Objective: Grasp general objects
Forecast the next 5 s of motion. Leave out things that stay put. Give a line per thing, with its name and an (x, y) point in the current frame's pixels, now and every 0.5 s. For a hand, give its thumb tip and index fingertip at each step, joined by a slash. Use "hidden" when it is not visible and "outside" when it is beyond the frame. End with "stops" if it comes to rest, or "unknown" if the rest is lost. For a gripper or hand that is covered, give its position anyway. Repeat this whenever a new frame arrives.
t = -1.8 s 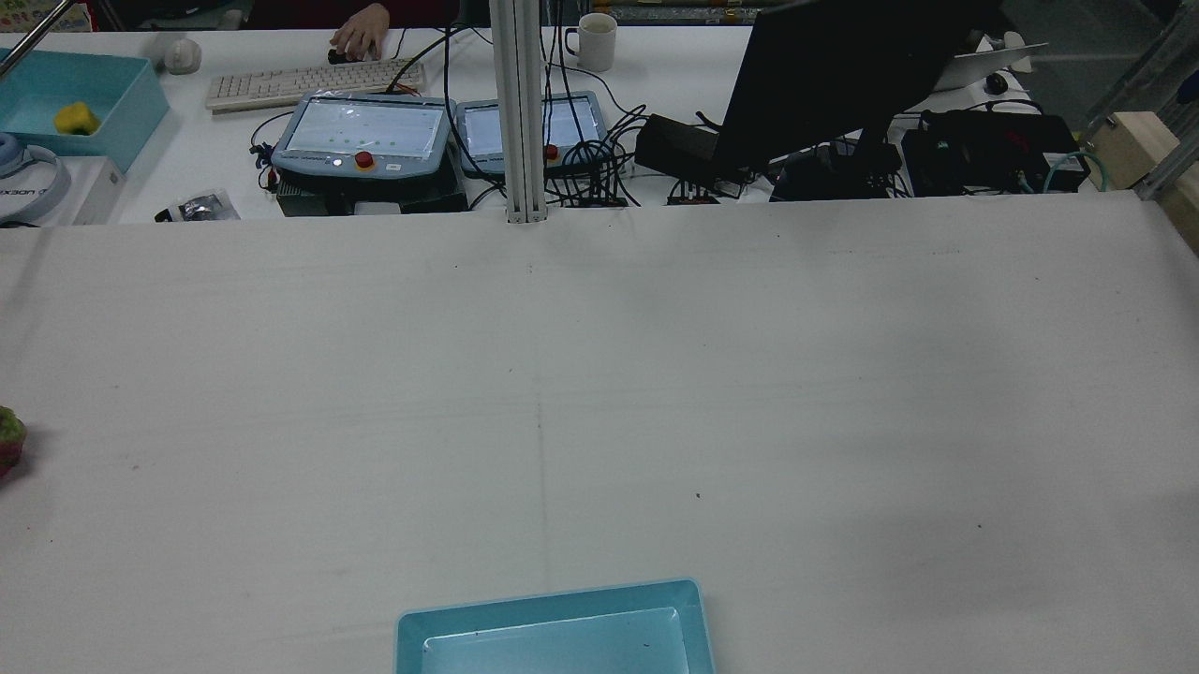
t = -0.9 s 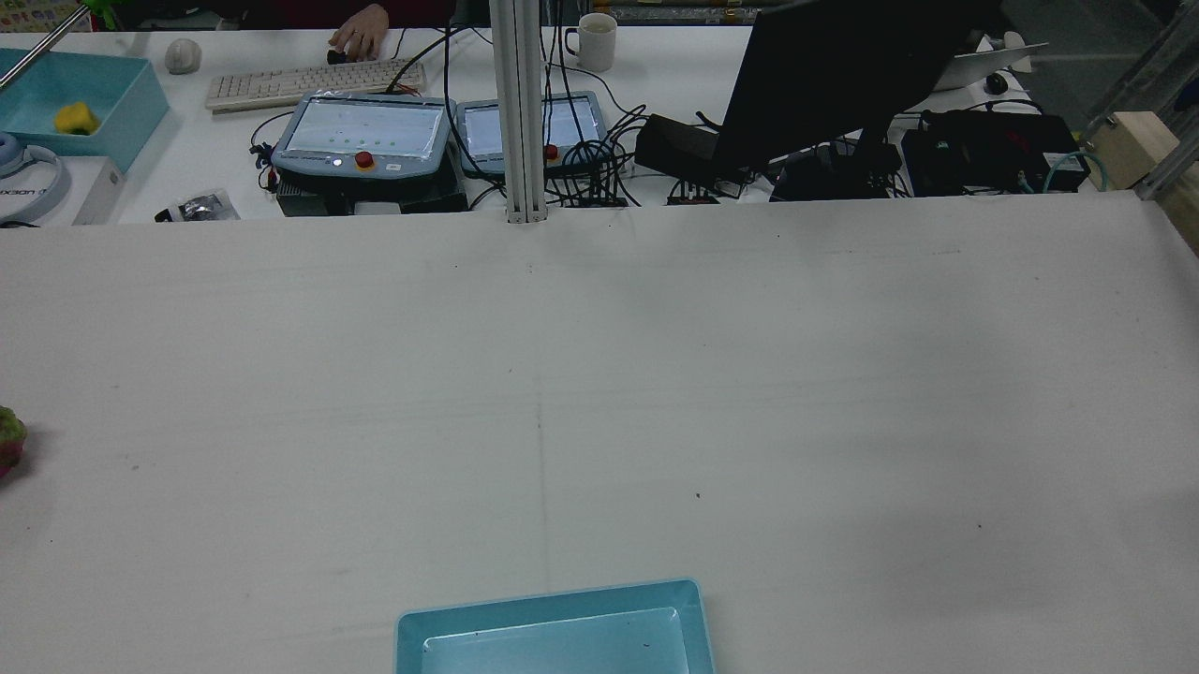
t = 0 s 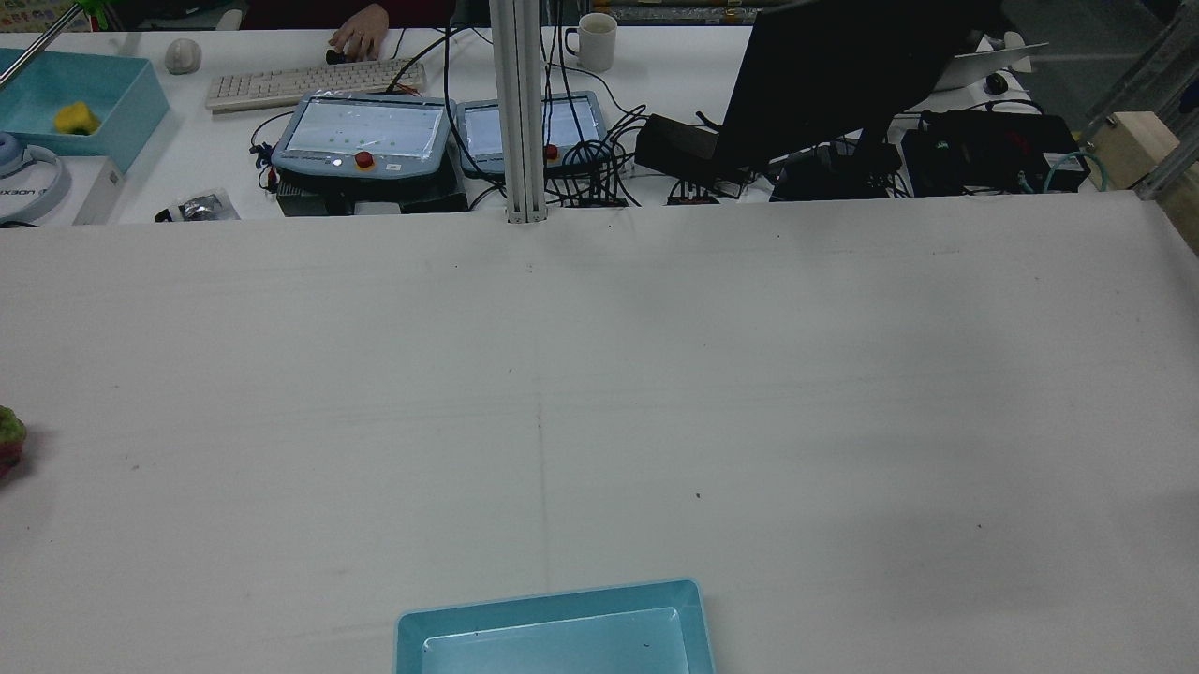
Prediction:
white five-fingered robot hand: outside outside outside (64, 406)/(58, 266) outside outside outside outside outside outside (8, 498)/(4, 397)
human hand on the left: outside (285, 4)/(290, 15) (263, 11)/(268, 24) stops

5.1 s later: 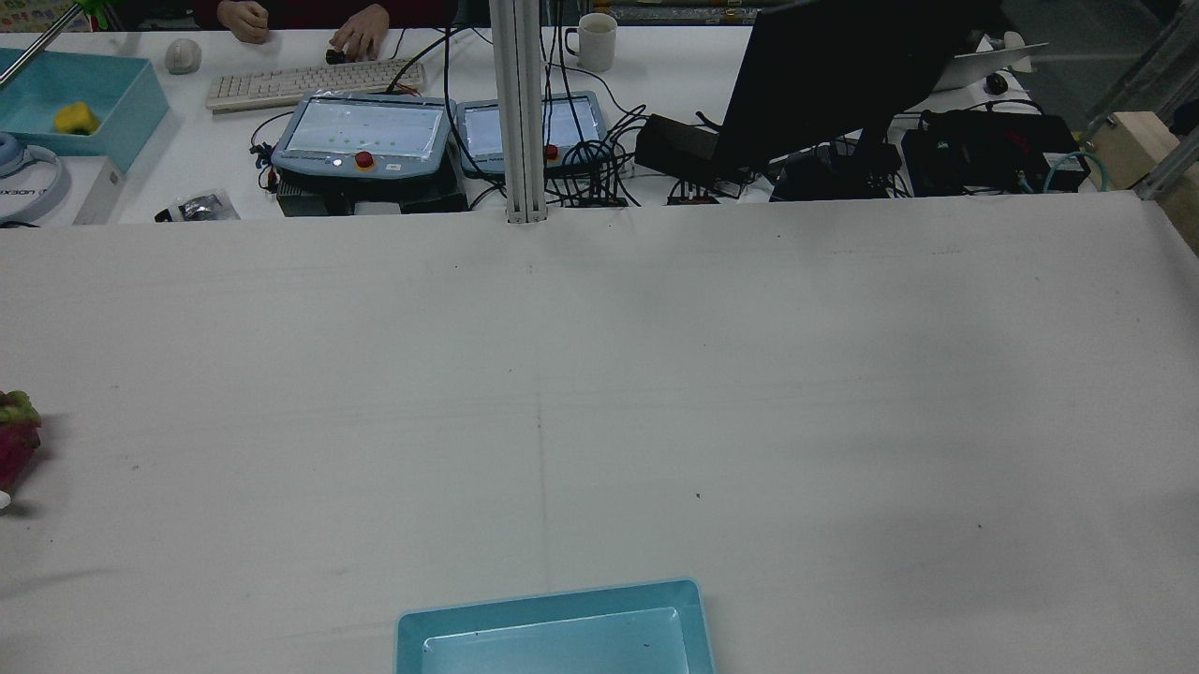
pink dragon fruit: (6, 442) (13, 426) (21, 410) (50, 403) (72, 426) (107, 501) (142, 578) (241, 653) hidden hidden hidden
white five-fingered robot hand: (8, 498)/(4, 397) (21, 458)/(13, 384) (35, 418)/(22, 371) (47, 405)/(64, 365) (40, 428)/(89, 387) (59, 520)/(149, 453) (80, 615)/(210, 521) (188, 662)/(312, 611) outside outside outside

